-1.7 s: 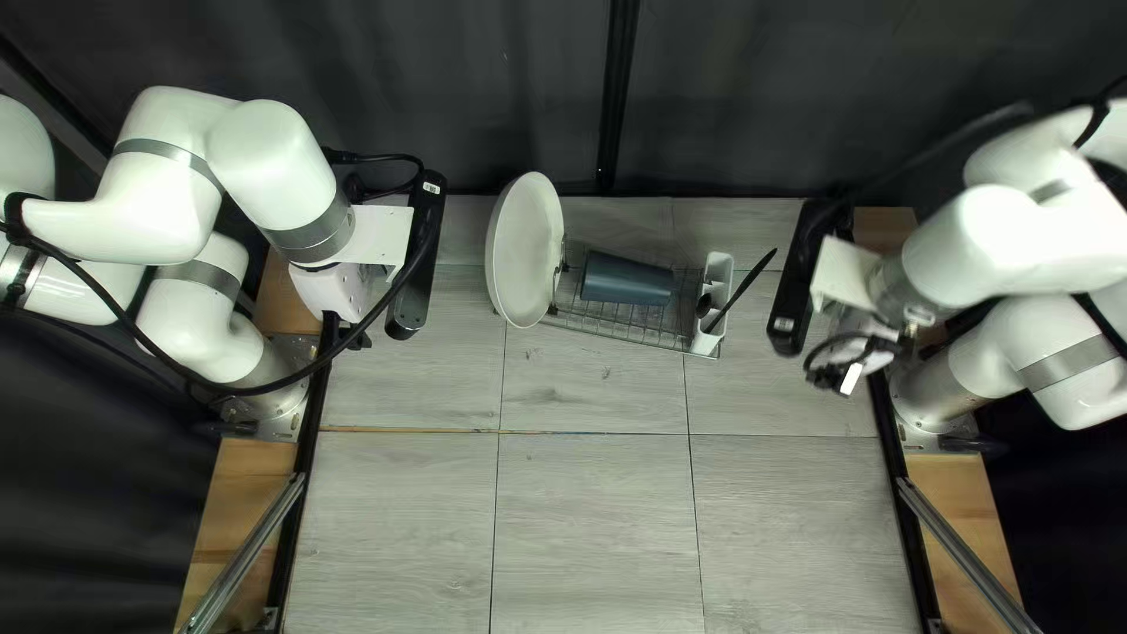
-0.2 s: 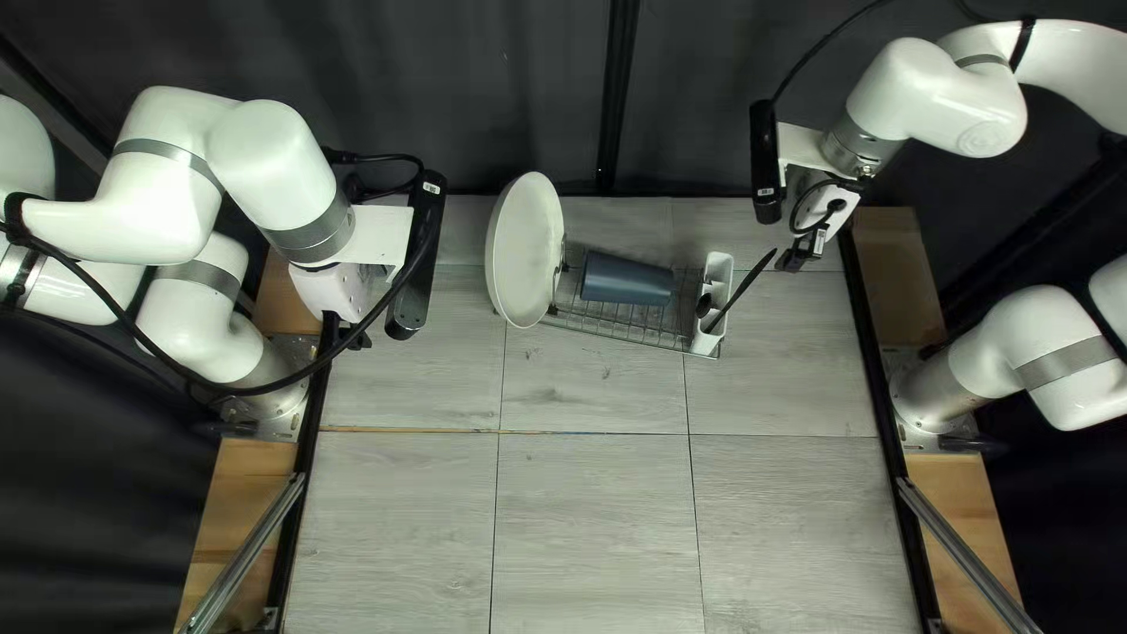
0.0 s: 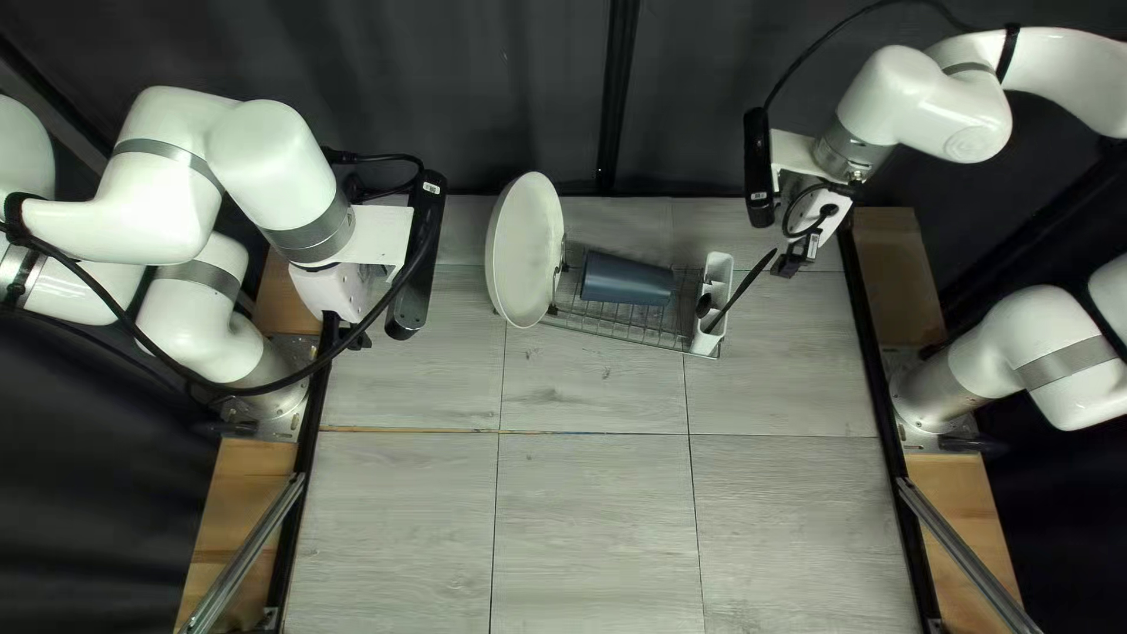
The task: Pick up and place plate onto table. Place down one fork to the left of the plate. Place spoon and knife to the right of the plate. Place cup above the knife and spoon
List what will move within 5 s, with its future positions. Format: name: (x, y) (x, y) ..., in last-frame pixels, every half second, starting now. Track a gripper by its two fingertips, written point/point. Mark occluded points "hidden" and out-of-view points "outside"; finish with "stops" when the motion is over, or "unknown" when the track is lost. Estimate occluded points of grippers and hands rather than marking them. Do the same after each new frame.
black knife: (740, 294) (740, 295) (740, 296) (759, 286) (799, 278) (806, 325) (766, 407) (727, 487) (718, 521) (723, 542) (737, 544)
robot's right gripper: (780, 268)/(777, 220) (772, 280)/(770, 236) (767, 264)/(767, 264) (788, 252)/(788, 252) (856, 237)/(856, 237) (873, 256)/(873, 256) (834, 359)/(834, 359) (776, 457)/(776, 457) (760, 482)/(760, 482) (757, 501)/(757, 501) (762, 500)/(762, 500)

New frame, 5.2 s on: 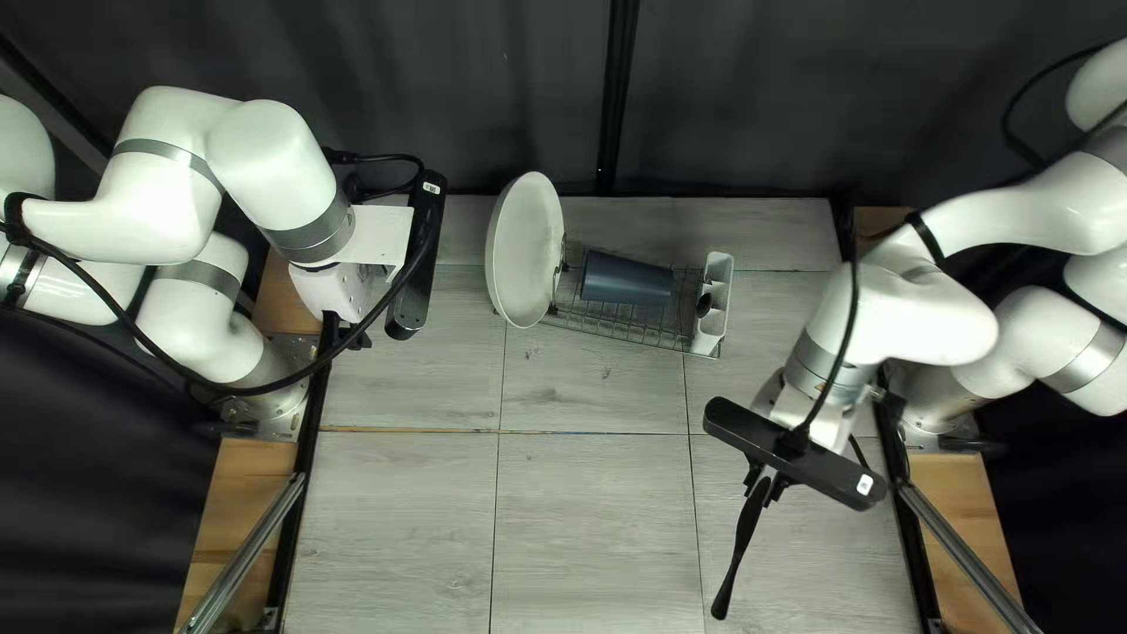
black knife: (743, 541) (746, 531) (748, 527) (748, 530) (741, 521) (735, 507) stops
robot's right gripper: (759, 490)/(759, 490) (754, 479)/(754, 479) (747, 469)/(747, 469) (744, 462)/(744, 462) (737, 454)/(737, 454) (758, 434)/(703, 433) (769, 422)/(708, 420) (775, 386)/(710, 369) (763, 337)/(702, 310) (737, 313)/(686, 292) (732, 311)/(677, 289)

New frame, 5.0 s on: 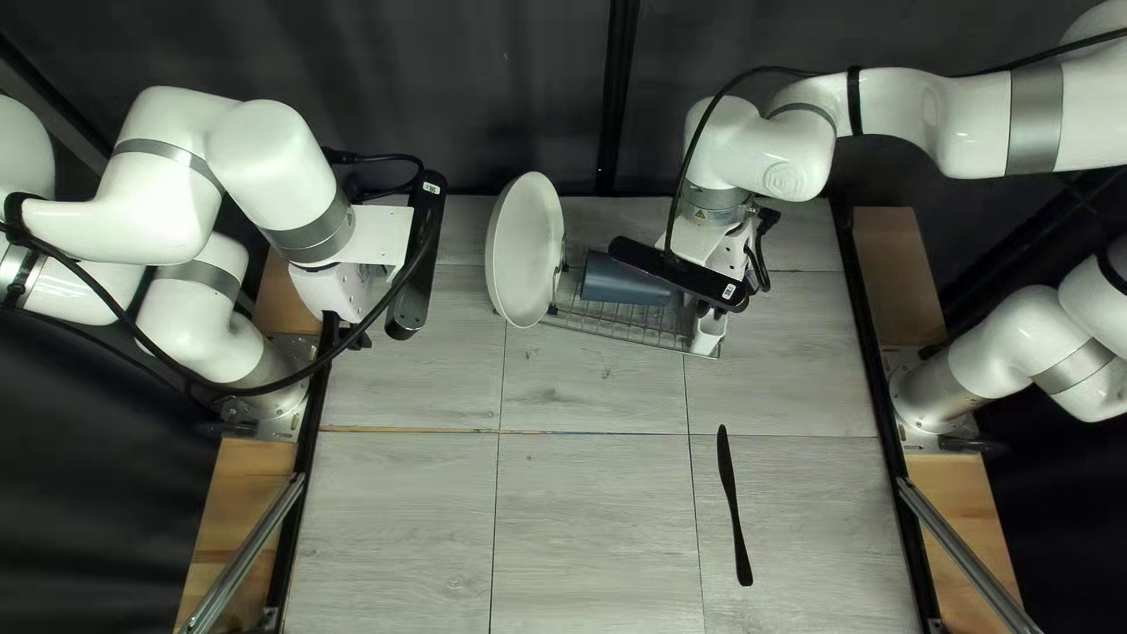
black spoon: (703, 315) (703, 315) hidden hidden hidden hidden (713, 405) (713, 418) (710, 424) stops
robot's right gripper: (732, 311)/(677, 289) (734, 311)/(676, 288) (734, 308)/(678, 284) (711, 315)/(711, 315) (720, 311)/(720, 311) (765, 309)/(765, 309) (756, 390)/(756, 390) (760, 416)/(760, 416) (763, 400)/(763, 400) (767, 389)/(767, 389) (767, 392)/(767, 392)

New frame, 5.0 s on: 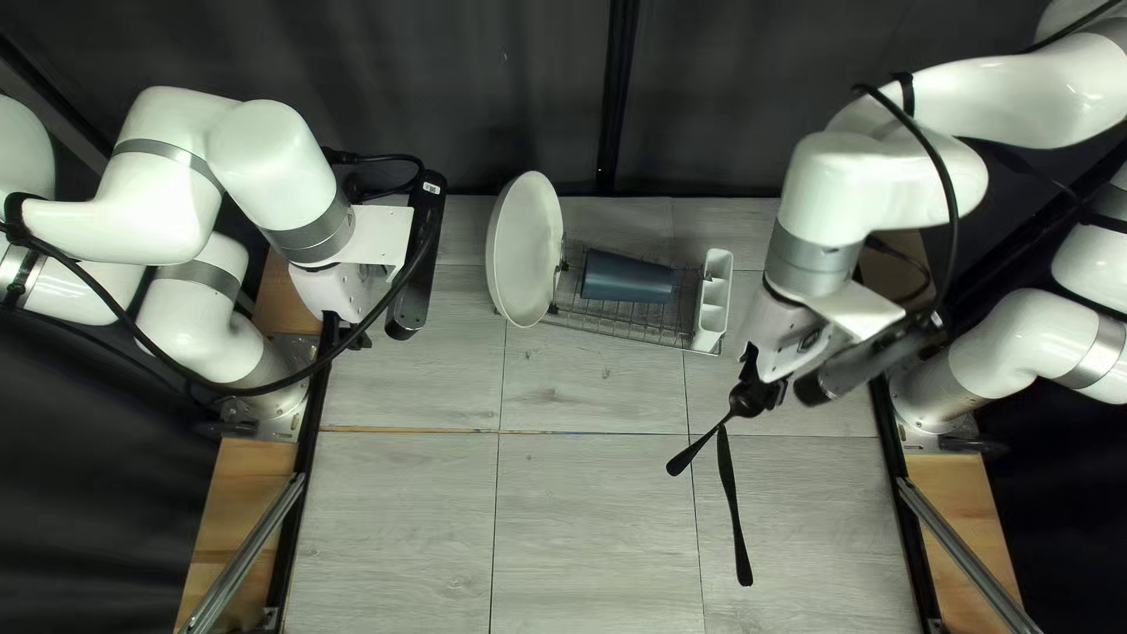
black spoon: (713, 430) (704, 437) (674, 390) (664, 370) (664, 370) (664, 370) (664, 370) (664, 370) (662, 371) (660, 371) (616, 365)
robot's left gripper: (371, 275)/(356, 343) (371, 275)/(356, 343) (371, 275)/(356, 343) (396, 288)/(386, 357) (512, 324)/(508, 397) (545, 341)/(541, 413) (580, 362)/(592, 434) (598, 371)/(612, 440) (612, 396)/(612, 396) (611, 396)/(611, 396) (557, 388)/(557, 388)
robot's right gripper: (767, 397)/(767, 397) (764, 434)/(764, 434) (724, 379)/(724, 379) (717, 362)/(717, 362) (717, 362)/(717, 362) (717, 362)/(717, 362) (717, 362)/(717, 362) (717, 362)/(717, 362) (717, 362)/(717, 362) (758, 359)/(685, 353) (758, 359)/(685, 353)

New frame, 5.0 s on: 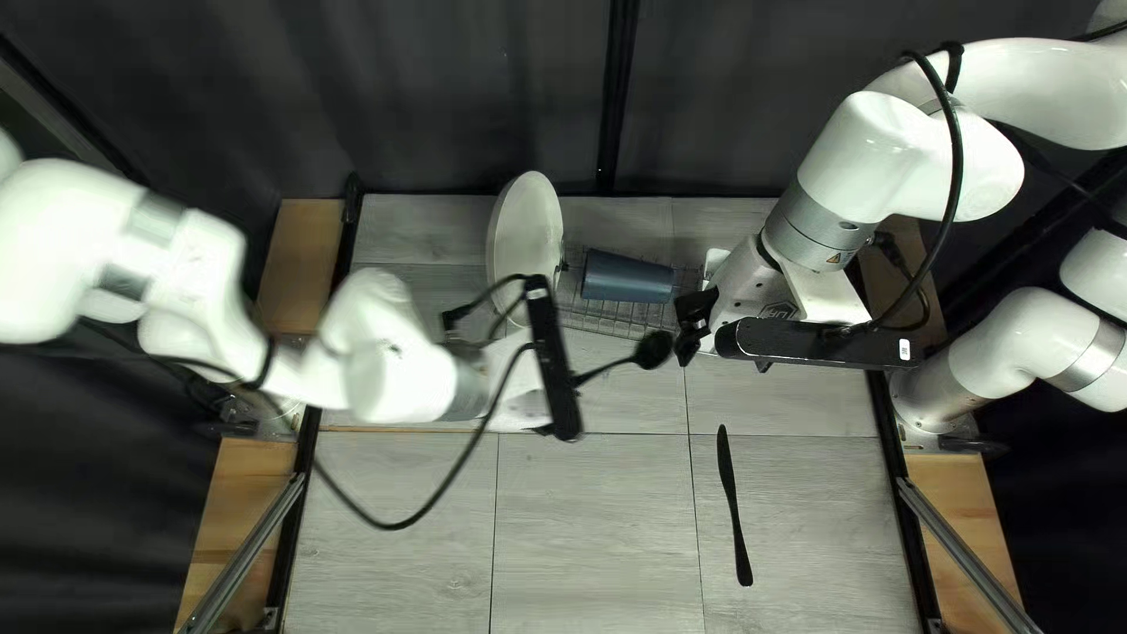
black spoon: (616, 365) (513, 337) (507, 336) (507, 336) (555, 370) (580, 388) (613, 428) (630, 449) (648, 469) (661, 483) (669, 492)
robot's left gripper: (562, 388)/(562, 388) (454, 370)/(454, 370) (450, 369)/(450, 369) (450, 369)/(450, 369) (486, 405)/(486, 405) (508, 427)/(508, 427) (554, 481)/(554, 481) (603, 516)/(603, 516) (638, 538)/(638, 538) (660, 544)/(660, 544) (674, 545)/(674, 545)
robot's right gripper: (758, 359)/(685, 353) (758, 358)/(685, 353) (817, 331)/(748, 290) (883, 306)/(855, 240) (889, 303)/(863, 236) stops

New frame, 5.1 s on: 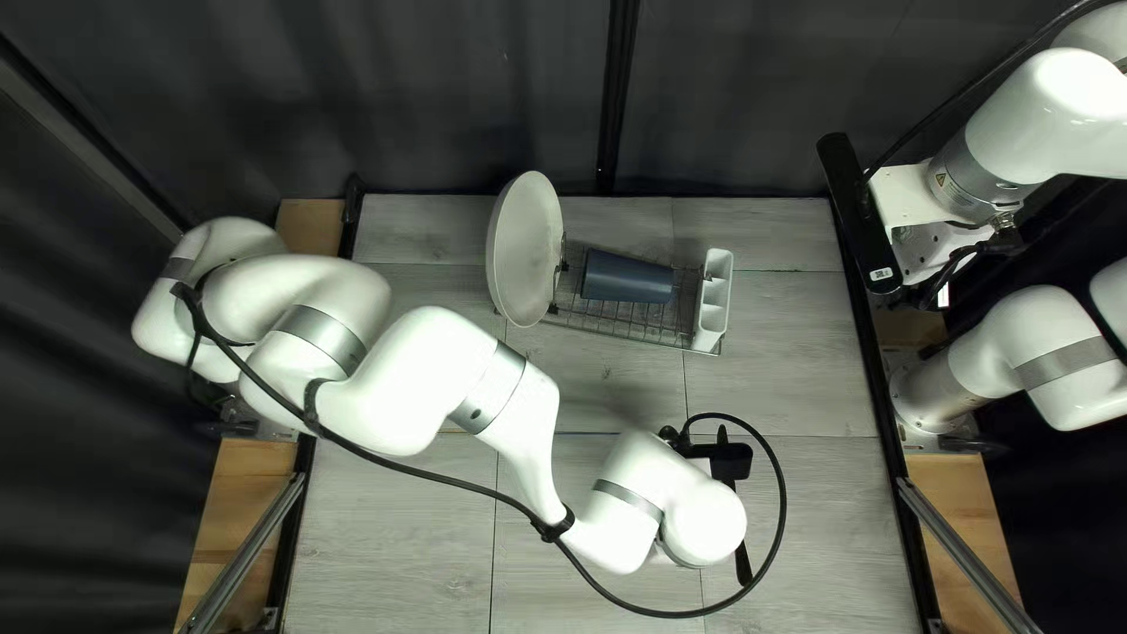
black spoon: (671, 493) (681, 512) hidden (683, 518) stops
robot's left gripper: (676, 547)/(676, 547) (692, 565)/(692, 565) (658, 568)/(720, 568) (580, 522)/(651, 524) (519, 495)/(591, 497) (478, 346)/(551, 352) (451, 259)/(518, 273) (460, 223)/(515, 248) (469, 220)/(516, 248) (472, 220)/(515, 243) (480, 230)/(480, 230)

